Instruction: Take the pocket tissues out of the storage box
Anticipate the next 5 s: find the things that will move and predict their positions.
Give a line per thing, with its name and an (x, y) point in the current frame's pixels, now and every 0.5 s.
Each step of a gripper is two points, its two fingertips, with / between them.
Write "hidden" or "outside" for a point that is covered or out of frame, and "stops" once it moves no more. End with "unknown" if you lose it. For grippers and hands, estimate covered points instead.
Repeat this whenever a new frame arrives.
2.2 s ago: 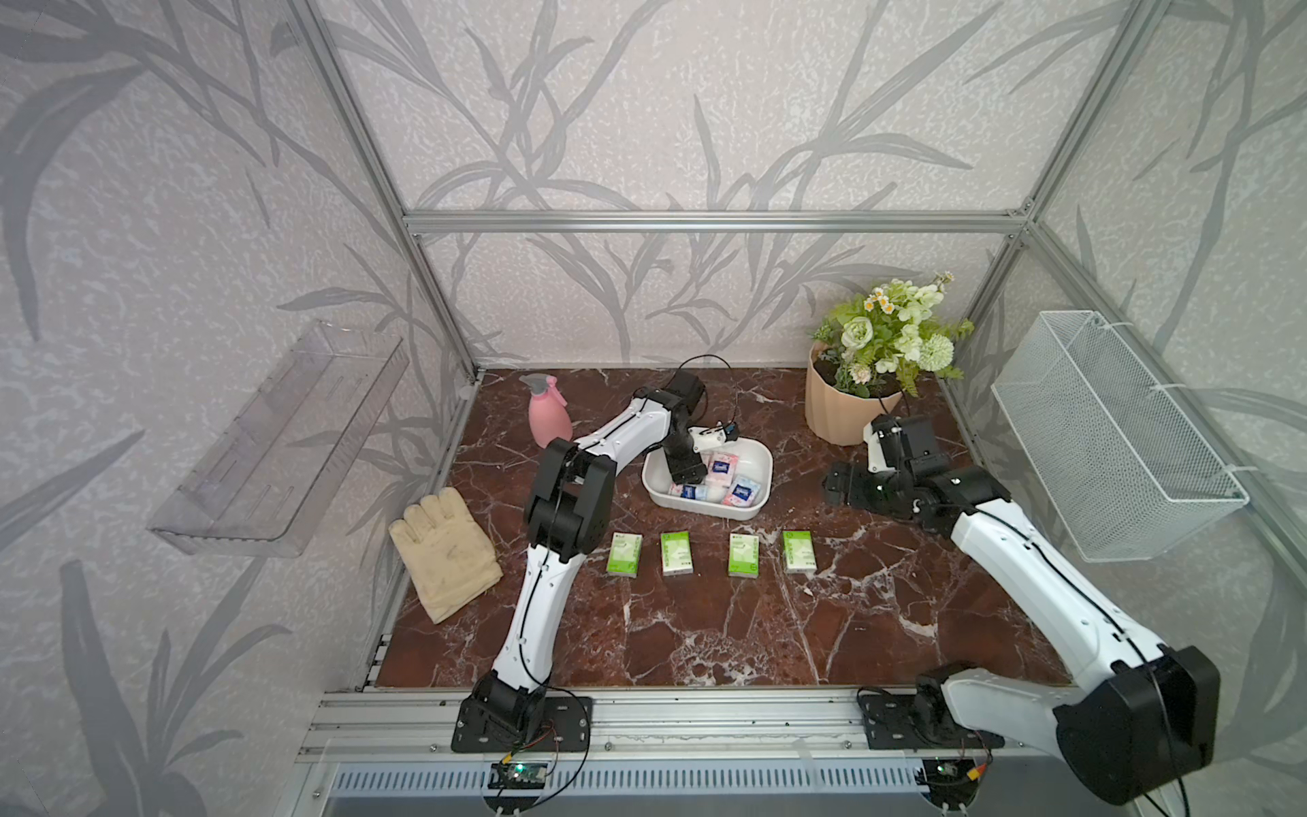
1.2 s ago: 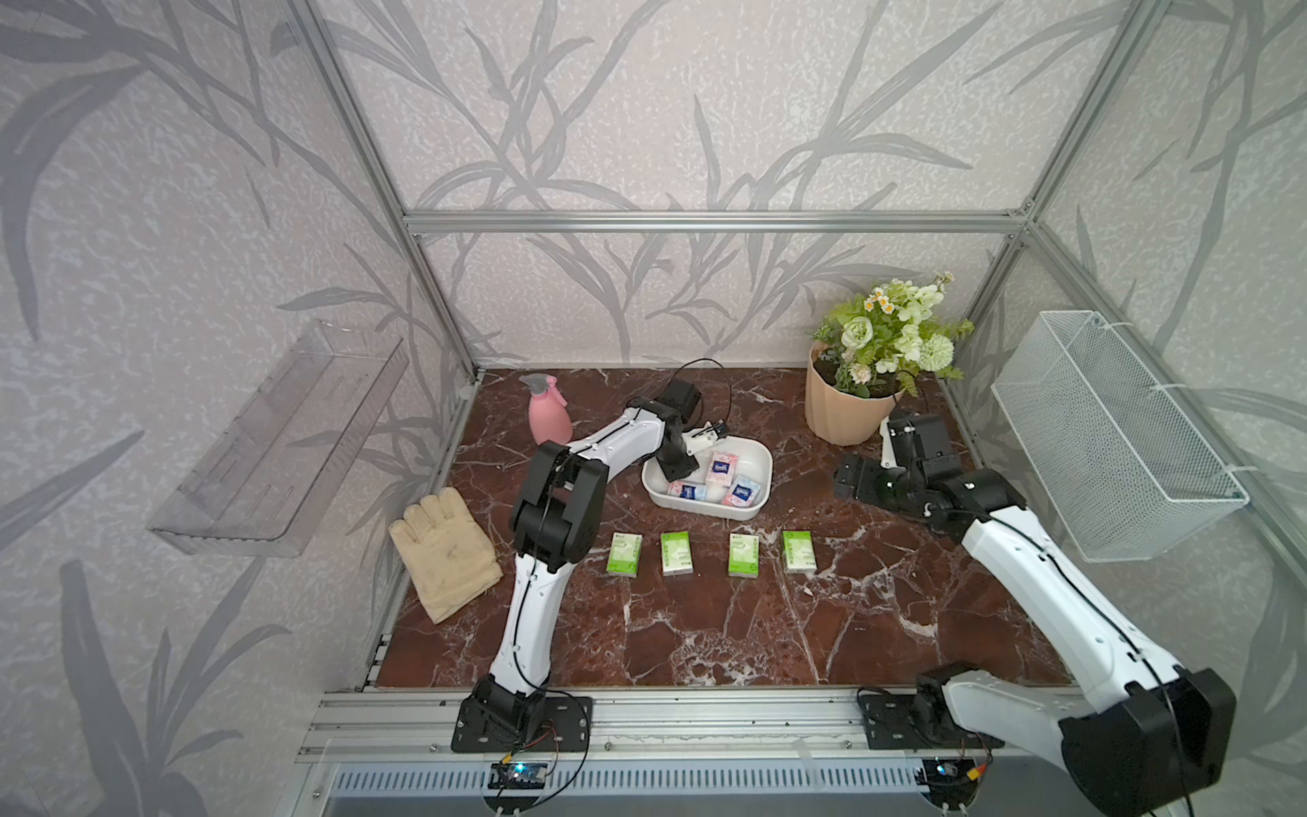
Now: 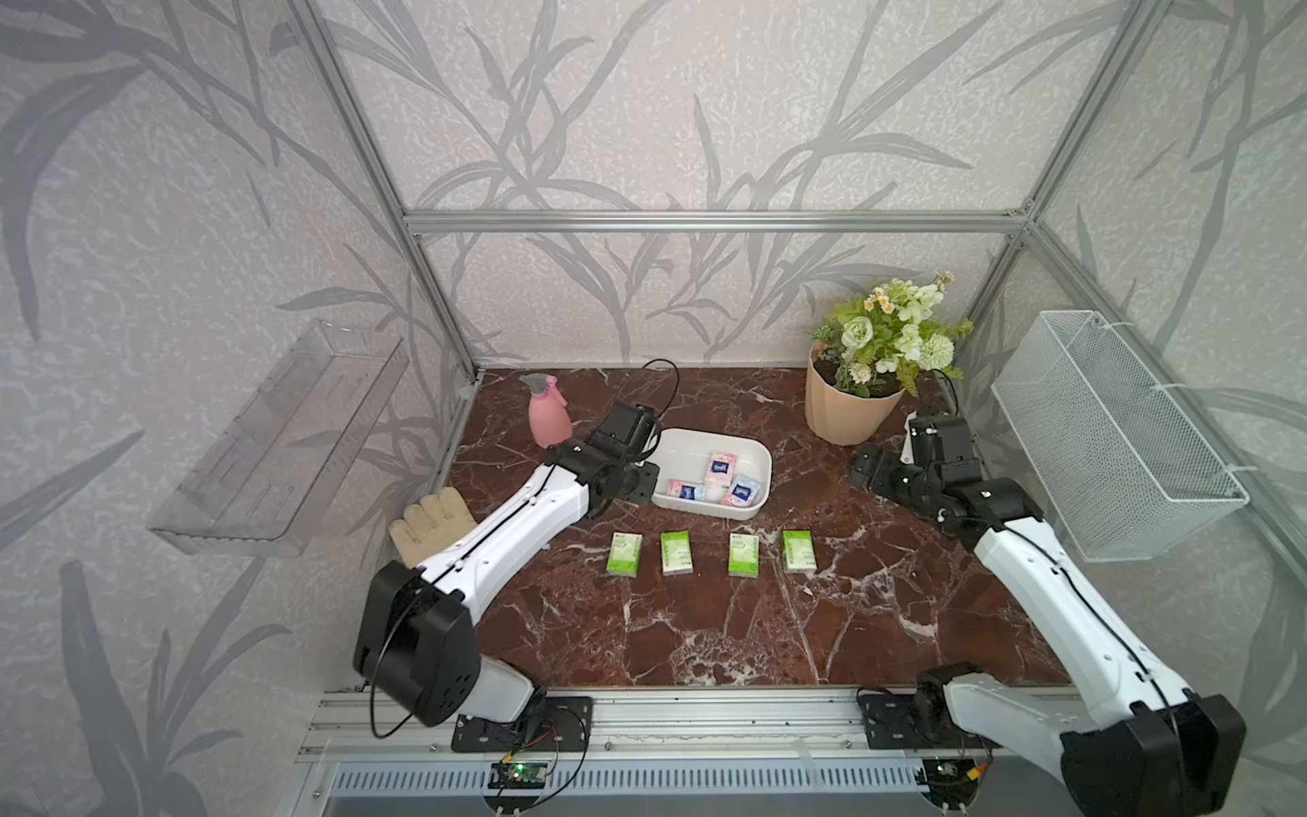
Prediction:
pink pocket tissue pack: hidden (609, 564) (609, 606) stops
robot's left gripper: (626, 477)/(648, 484) (593, 558)/(617, 556) (598, 603)/(621, 600) (593, 616)/(628, 612) (582, 558)/(639, 558) (630, 475)/(685, 479) (680, 456)/(722, 458) (697, 457)/(736, 459) (700, 469)/(735, 473) (704, 474)/(729, 478) (700, 458)/(725, 462)

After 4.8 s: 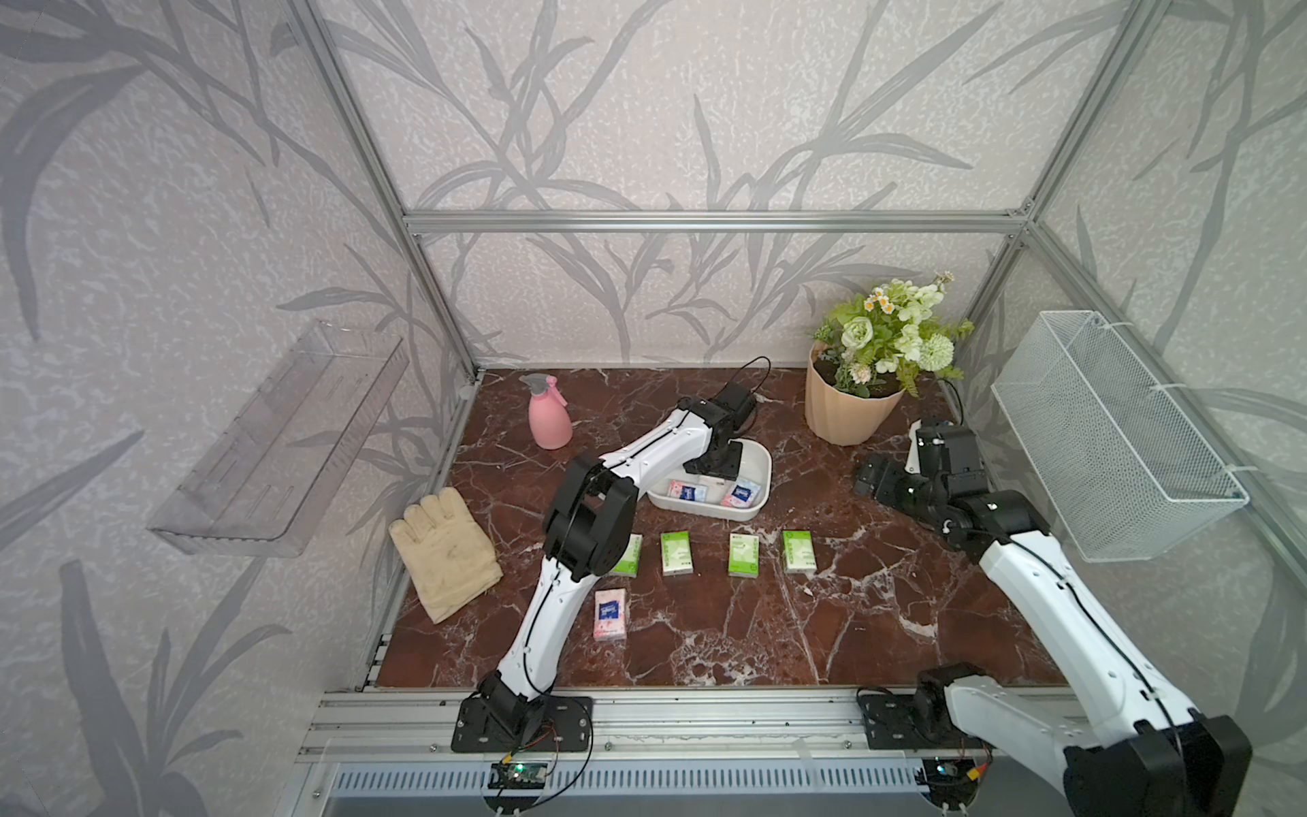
pink pocket tissue pack: (719, 468) hidden hidden (669, 595) (666, 609) stops
robot's left gripper: (704, 468)/(729, 472) (684, 469)/(711, 473) (660, 545)/(689, 550) (652, 599)/(680, 600) (651, 615)/(684, 617) (643, 611)/(691, 613) (637, 546)/(693, 553) (658, 479)/(704, 486) (703, 469)/(738, 479) (717, 476)/(750, 486) (724, 491)/(757, 503)
robot's right gripper: (855, 470)/(905, 492) (854, 472)/(905, 493) (851, 477)/(902, 495) (857, 483)/(907, 502) (862, 491)/(914, 510) (866, 497)/(919, 516) (866, 498)/(919, 517) (865, 500)/(918, 520) (870, 497)/(923, 520) stops

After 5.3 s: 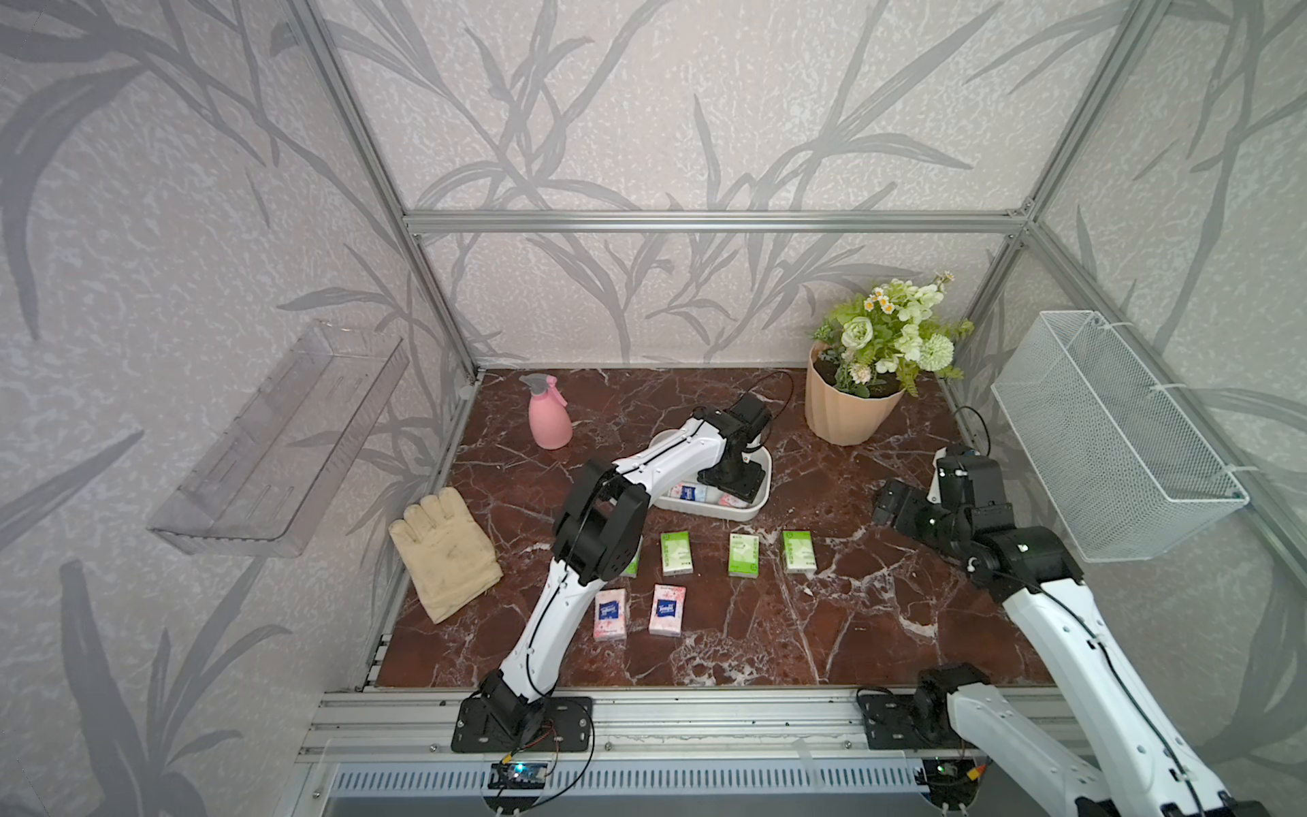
pink and blue pocket tissue pack: (737, 492) (735, 490) (735, 488) hidden hidden hidden (735, 583) (745, 602) (741, 607) (733, 608) (727, 607)
robot's left gripper: (721, 484)/(751, 496) (712, 478)/(740, 490) (714, 485)/(747, 500) (723, 490)/(741, 497) (730, 468)/(742, 472) (722, 492)/(736, 494) (731, 583)/(746, 584) (746, 602)/(760, 600) (734, 612)/(754, 609) (721, 609)/(754, 604) (697, 588)/(737, 587)
robot's right gripper: (876, 497)/(929, 521) (875, 497)/(929, 521) (873, 498)/(927, 521) (871, 499)/(925, 520) (867, 500)/(921, 519) (860, 502)/(913, 519) (852, 500)/(902, 516) (849, 495)/(898, 510) (848, 496)/(898, 510) (849, 496)/(898, 510) (833, 495)/(883, 504)

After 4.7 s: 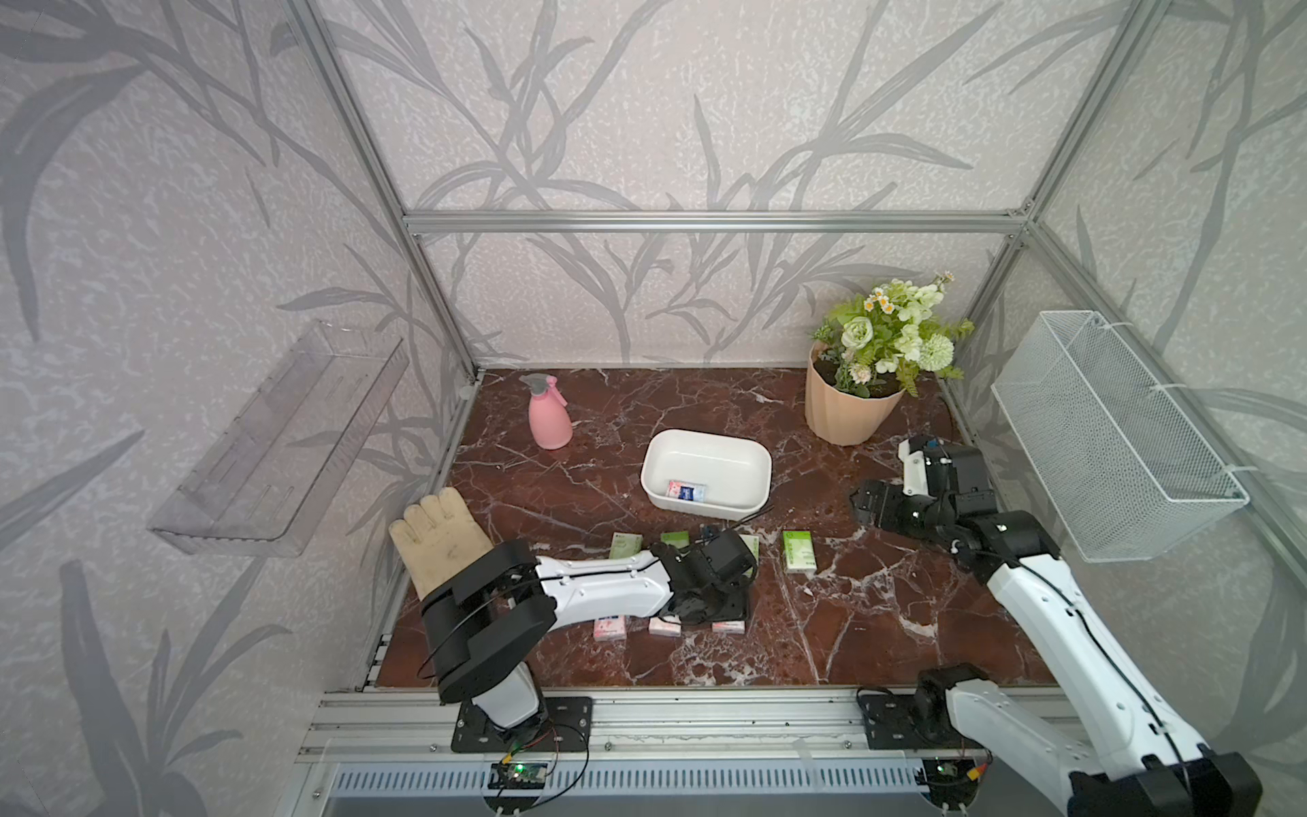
pink and blue pocket tissue pack: (688, 490) (688, 490) (688, 490) (688, 490) (688, 490) (697, 488) (705, 485) (706, 486) (708, 486) (714, 480) (758, 515)
robot's left gripper: (710, 608)/(746, 605) (685, 560)/(727, 558) (605, 494)/(656, 485) (584, 501)/(638, 492) (578, 505)/(631, 495) (576, 512)/(628, 501) (577, 512)/(629, 502) (575, 512)/(627, 501) (575, 510)/(627, 498) (573, 496)/(625, 489) (595, 469)/(645, 476)
robot's right gripper: (847, 497)/(897, 511) (815, 493)/(865, 498) (761, 483)/(804, 478) (705, 473)/(740, 462) (666, 486)/(696, 471) (677, 495)/(703, 480) (694, 477)/(724, 461) (686, 487)/(720, 464) (692, 492)/(715, 476) (698, 485)/(719, 472) (725, 470)/(751, 462)

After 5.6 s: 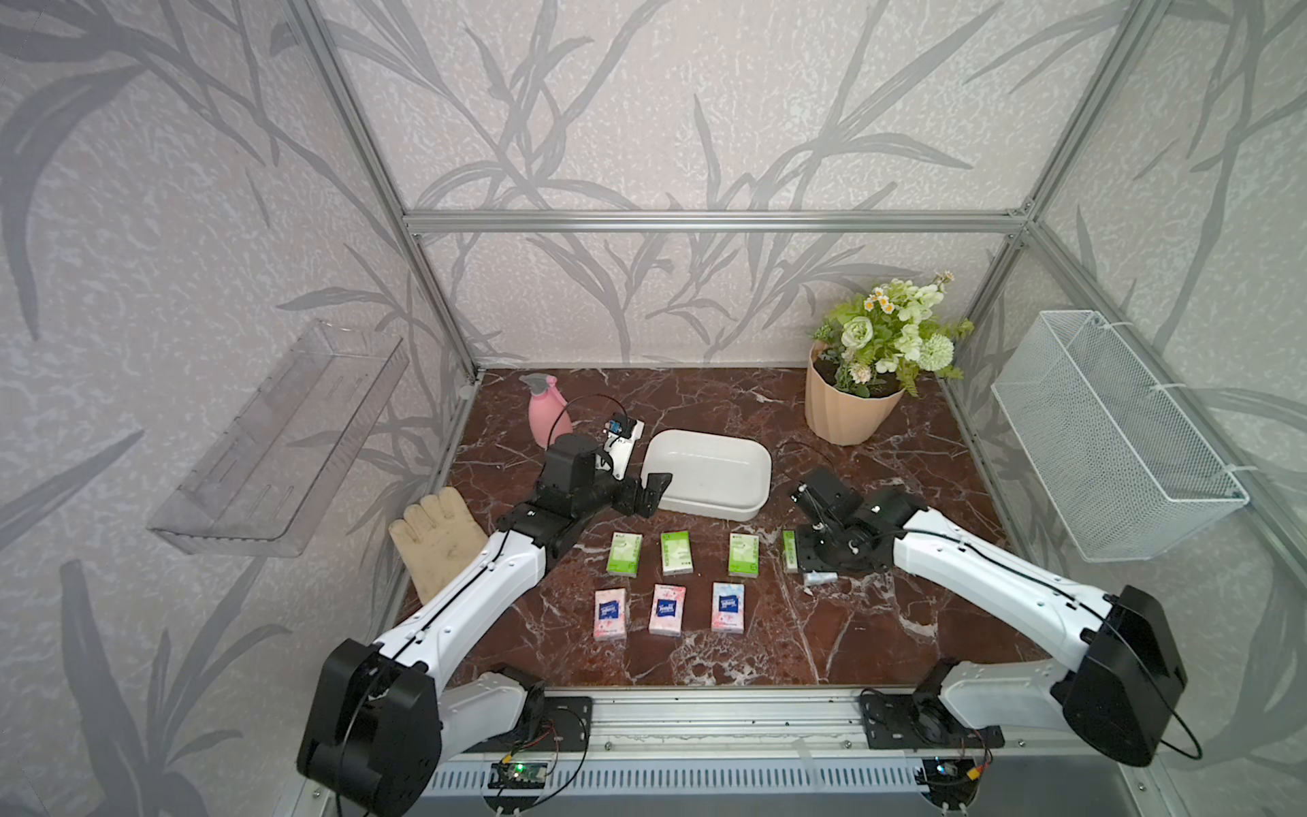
pink and blue pocket tissue pack: (817, 562) (811, 580) (805, 599) stops
robot's left gripper: (626, 456)/(669, 478) (628, 455)/(671, 477) (627, 455)/(671, 478) (622, 452)/(667, 473) (609, 445)/(657, 459) (596, 446)/(646, 452) (569, 454)/(623, 455) (543, 467)/(599, 462) (519, 480)/(576, 470) (503, 485)/(558, 474) (505, 489)/(556, 479)
robot's right gripper: (799, 557)/(828, 558) (797, 600)/(826, 604) (787, 603)/(817, 608) (783, 589)/(835, 596) (814, 539)/(873, 548) (868, 499)/(927, 515) (884, 490)/(942, 503) (882, 487)/(935, 500) (858, 483)/(906, 486) (859, 472)/(907, 475) (859, 472)/(907, 475)

